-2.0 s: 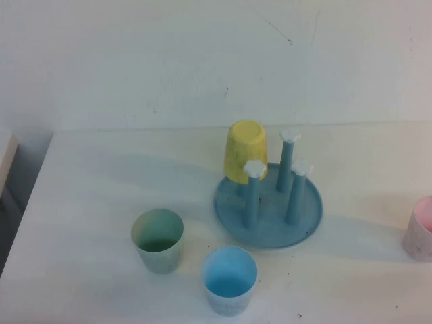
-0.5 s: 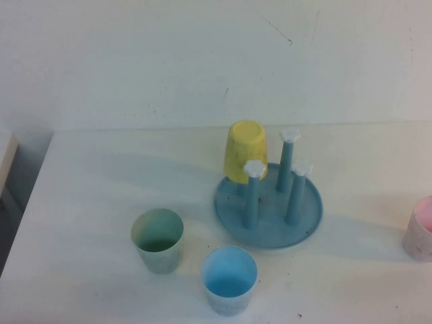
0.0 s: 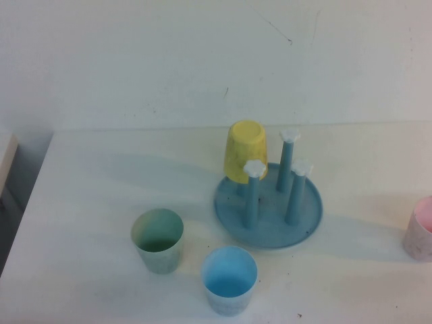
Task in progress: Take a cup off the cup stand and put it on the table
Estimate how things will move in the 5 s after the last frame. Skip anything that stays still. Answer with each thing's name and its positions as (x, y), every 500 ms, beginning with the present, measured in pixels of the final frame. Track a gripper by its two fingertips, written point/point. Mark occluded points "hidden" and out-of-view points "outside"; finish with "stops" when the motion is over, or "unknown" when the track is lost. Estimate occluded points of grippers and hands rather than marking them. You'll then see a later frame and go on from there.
robot's left gripper: outside outside outside outside outside outside outside (18, 213)/(18, 213) (115, 141)/(115, 141) (219, 127)/(240, 144) (234, 120)/(272, 138)

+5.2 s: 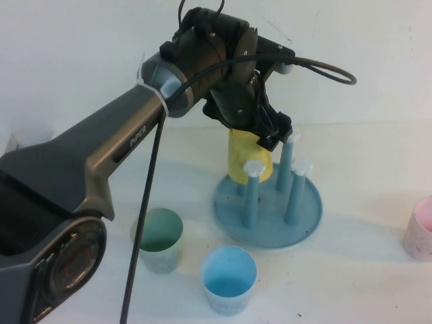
yellow cup: (249, 153) (247, 154) (249, 108) (259, 30) (297, 156) (285, 165) (261, 136) (257, 130) (257, 129) (253, 124) (249, 121)
robot's left gripper: (233, 127)/(271, 145) (230, 137)/(266, 155) (231, 122)/(263, 138) outside/(267, 10) (287, 147)/(331, 149) (240, 203)/(279, 188) (249, 148)/(258, 103) (252, 151)/(259, 101) (251, 150)/(258, 100) (248, 147)/(256, 99) (247, 145)/(255, 97)
robot's right gripper: outside outside outside outside outside outside outside (343, 207)/(348, 176) (284, 166)/(287, 136) (233, 145)/(234, 141) (233, 143)/(234, 140)

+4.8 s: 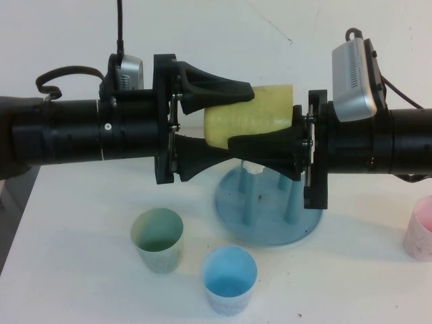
yellow cup: (250, 120) (249, 121) (303, 137) (373, 210) (402, 233) (385, 243) (386, 249) stops
robot's left gripper: (247, 145)/(255, 98) (248, 142)/(256, 97) (207, 127)/(212, 85) (164, 165)/(165, 164) (111, 197)/(111, 197) (82, 189)/(83, 189) (89, 206)/(89, 206) (71, 252)/(71, 252) (28, 275)/(29, 275) (46, 311)/(46, 311) (48, 314)/(48, 314)
robot's right gripper: (233, 143)/(234, 140) (233, 142)/(234, 139) (274, 146)/(275, 143) (371, 258)/(371, 255) (400, 266)/(400, 264) (381, 279)/(382, 276) (379, 283)/(388, 262) (374, 249)/(384, 231) (415, 224)/(423, 210) (401, 251)/(409, 236) (391, 252)/(398, 235)

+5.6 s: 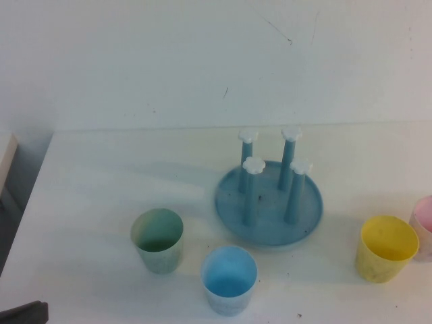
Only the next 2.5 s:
robot's left gripper: (48, 314)/(48, 314) (48, 314)/(48, 314) (48, 314)/(48, 314) (48, 314)/(48, 314) (48, 314)/(48, 314) (38, 317)/(38, 317)

